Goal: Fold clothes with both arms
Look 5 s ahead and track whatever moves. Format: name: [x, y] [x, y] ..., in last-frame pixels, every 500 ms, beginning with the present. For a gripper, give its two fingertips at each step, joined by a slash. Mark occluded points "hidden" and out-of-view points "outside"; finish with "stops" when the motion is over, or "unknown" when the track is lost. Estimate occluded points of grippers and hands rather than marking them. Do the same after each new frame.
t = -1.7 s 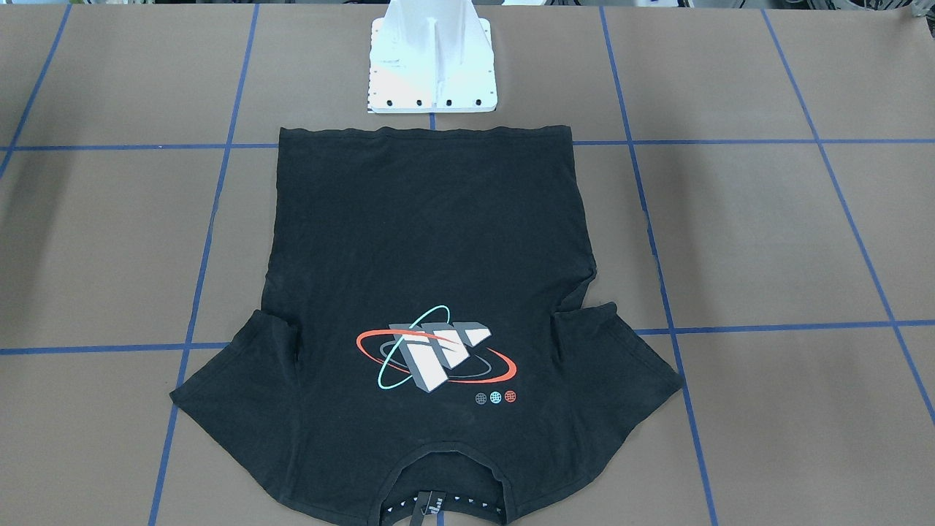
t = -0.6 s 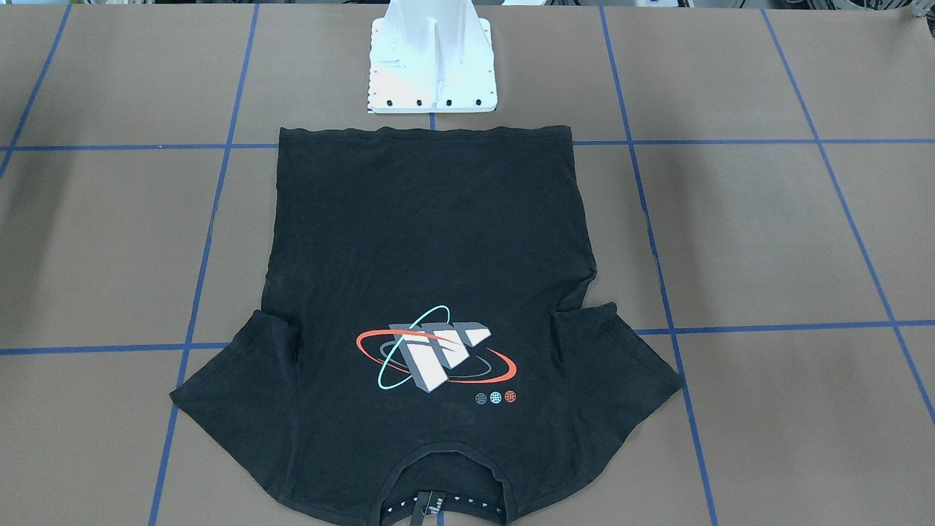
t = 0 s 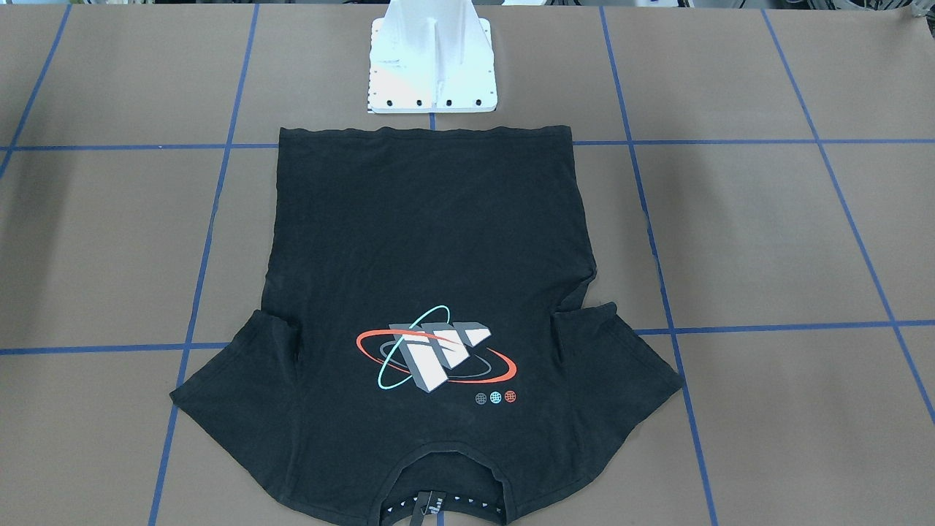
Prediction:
robot's left gripper: outside outside outside outside outside [930, 348]/[874, 329] [822, 374]/[767, 358] [784, 386]/[729, 370] [781, 389]/[725, 374] stops
robot's right gripper: outside outside [5, 317]/outside [110, 364]/[45, 397] [174, 379]/[114, 410] [186, 385]/[127, 414] [195, 392]/[139, 420] [202, 389]/[153, 413] [196, 395]/[167, 408] [185, 403]/[183, 403] [220, 401]/[220, 401]

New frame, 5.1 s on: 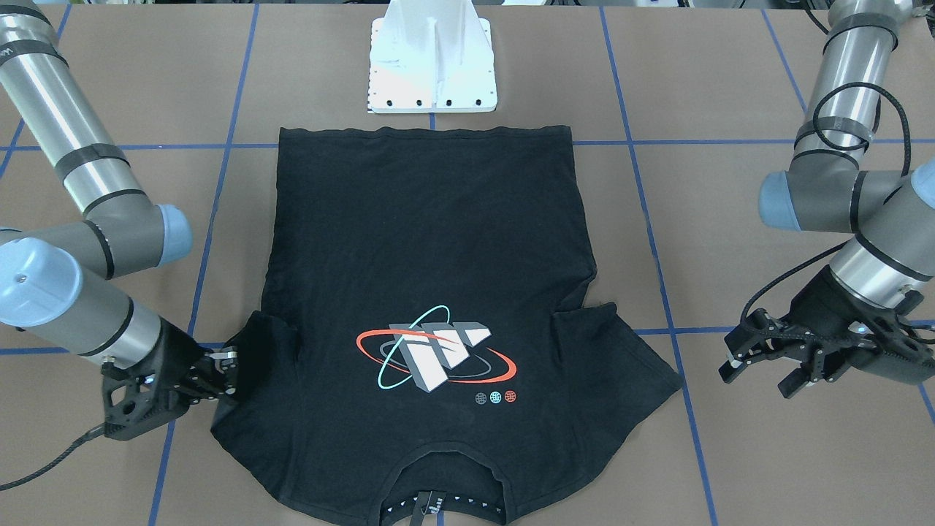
robot's left gripper: [780, 394]/[724, 379] [780, 396]/[724, 381] [779, 396]/[724, 382] [748, 401]/[693, 387] [698, 405]/[648, 394] [703, 402]/[657, 393] [691, 393]/[652, 385] [683, 390]/[649, 383] [688, 388]/[655, 381] [684, 387]/[658, 382] [671, 385]/[671, 385]
robot's right gripper: [237, 399]/[237, 399] [342, 402]/[342, 402] [374, 422]/[374, 422] [397, 422]/[369, 430] [408, 414]/[346, 428] [409, 413]/[347, 426] [411, 409]/[350, 423] stops

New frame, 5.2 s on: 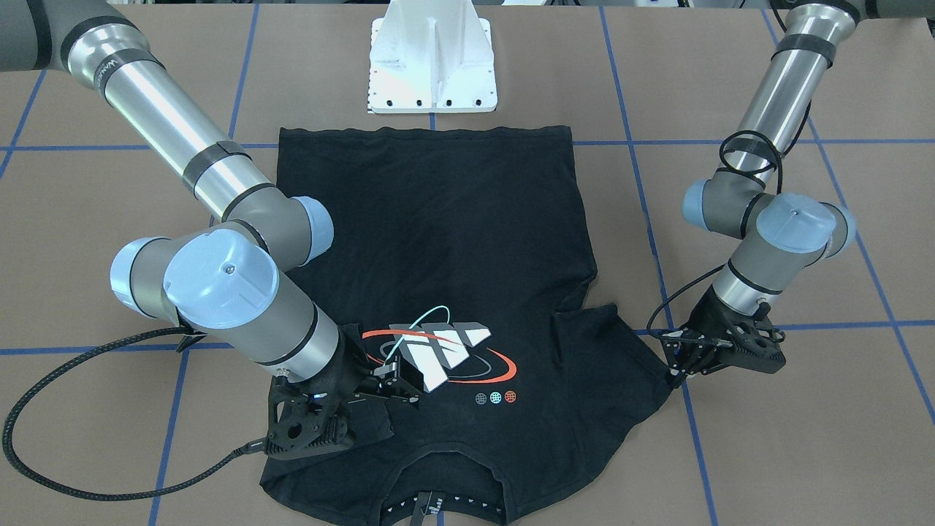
robot's left gripper: [669, 385]/[669, 384] [651, 367]/[651, 367] [607, 359]/[606, 359] [527, 373]/[527, 373] [494, 387]/[494, 387] [484, 392]/[484, 392] [487, 411]/[486, 411] [482, 415]/[475, 415] [492, 410]/[452, 408] [514, 354]/[463, 346] [589, 262]/[545, 251]
robot's right gripper: [416, 405]/[356, 417] [417, 403]/[356, 416] [370, 403]/[311, 417] [325, 404]/[267, 418] [316, 402]/[258, 417] [312, 402]/[255, 416] [311, 402]/[253, 416] [309, 401]/[252, 415] [307, 400]/[250, 413] [289, 360]/[236, 373] [250, 291]/[205, 299]

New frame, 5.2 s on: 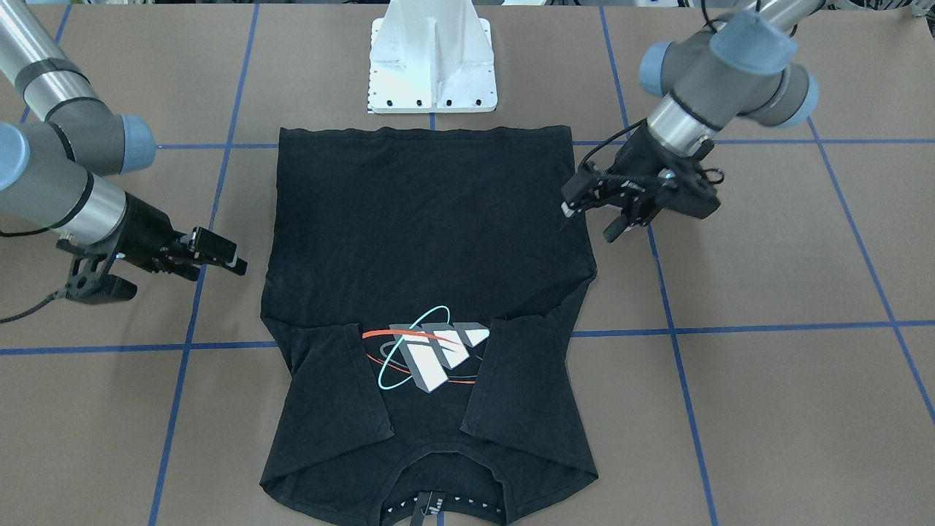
robot's left gripper: [614, 223]/[570, 211] [616, 201]/[572, 185] [611, 198]/[567, 180] [610, 198]/[565, 180] [609, 198]/[565, 180] [609, 198]/[565, 181] [609, 198]/[565, 181] [609, 199]/[565, 181] [610, 200]/[566, 183] [601, 195]/[558, 179] [588, 171]/[547, 159]
robot's right gripper: [240, 245]/[198, 252] [253, 179]/[214, 182] [300, 140]/[261, 146] [310, 122]/[272, 130] [308, 120]/[273, 127] [305, 125]/[274, 130] [303, 128]/[274, 132] [298, 131]/[282, 133] [292, 132]/[290, 132] [290, 132]/[289, 132] [290, 123]/[289, 124]

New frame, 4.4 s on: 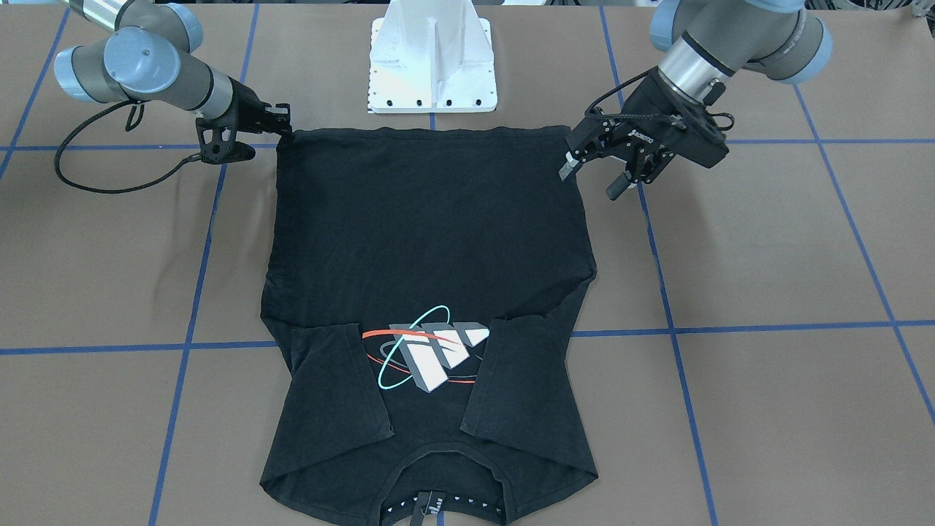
black printed T-shirt: [428, 326] [428, 325] [428, 325] [428, 324] [428, 324] [428, 324] [428, 324] [428, 324] [428, 322] [421, 295] [415, 267]
robot's left gripper: [606, 198]/[562, 182] [590, 177]/[549, 164] [580, 152]/[541, 143] [573, 139]/[538, 133] [571, 134]/[536, 129] [572, 134]/[538, 130] [570, 135]/[538, 131] [561, 135]/[543, 133] [552, 131]/[551, 131] [564, 116]/[563, 116] [554, 82]/[553, 82]
robot's right gripper: [290, 132]/[289, 133] [290, 126]/[289, 126] [289, 118]/[288, 118] [288, 117]/[287, 117] [289, 117]/[287, 117] [289, 117]/[288, 118] [289, 118]/[288, 118] [289, 118]/[288, 118] [288, 117]/[287, 117] [275, 92]/[274, 92] [259, 52]/[258, 52]

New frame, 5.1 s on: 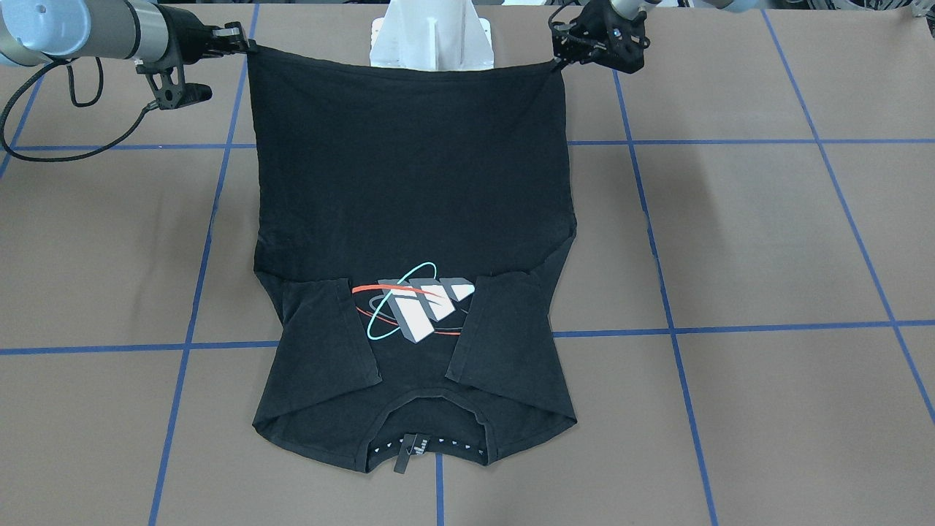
black printed T-shirt: [413, 262] [412, 248] [412, 258] [413, 285] [415, 300] [416, 313] [416, 321] [416, 326] [415, 332] stops
robot's left gripper: [551, 72]/[550, 72] [542, 40]/[541, 40] [542, 69]/[541, 69] [558, 144]/[557, 143] [587, 202]/[586, 202] [581, 263]/[579, 263] [593, 290]/[592, 291] [589, 325]/[588, 325] [600, 344]/[599, 344] [610, 351]/[609, 352] [597, 356]/[596, 356]
robot's right gripper: [254, 48]/[253, 48] [237, 52]/[236, 53] [234, 94]/[233, 94] [222, 132]/[221, 132] [217, 196]/[216, 197] [225, 247]/[224, 248] [230, 287]/[228, 287] [215, 316]/[213, 316] [209, 338]/[208, 338] [201, 348]/[200, 348] [210, 350]/[209, 349]

